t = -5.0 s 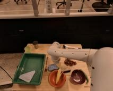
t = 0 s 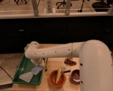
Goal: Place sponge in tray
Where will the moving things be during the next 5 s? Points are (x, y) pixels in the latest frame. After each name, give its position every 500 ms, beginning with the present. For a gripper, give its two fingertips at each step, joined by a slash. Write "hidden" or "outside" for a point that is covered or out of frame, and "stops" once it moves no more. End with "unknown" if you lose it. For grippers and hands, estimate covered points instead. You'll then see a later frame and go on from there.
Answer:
blue sponge: (38, 70) (37, 70) (36, 70) (36, 71) (35, 71) (34, 71) (34, 71) (33, 71) (32, 71) (32, 72) (31, 72)
robot's right gripper: (40, 67)/(39, 67) (38, 67)/(37, 67) (37, 68)/(36, 68) (36, 69)/(35, 69) (35, 69)/(34, 69) (34, 69)/(33, 69) (33, 69)/(32, 70) (33, 69)/(32, 69) (32, 69)/(31, 69) (32, 69)/(31, 70) (33, 69)/(29, 70)

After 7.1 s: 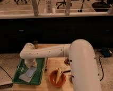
blue sponge: (31, 72) (31, 72) (31, 71) (31, 71) (31, 71) (31, 71) (33, 70) stops
robot's right gripper: (32, 69)/(30, 69) (32, 69)/(30, 69) (32, 68)/(30, 69) (33, 68)/(30, 69) (37, 67)/(25, 69) (38, 67)/(25, 69) (38, 66)/(25, 68) stops

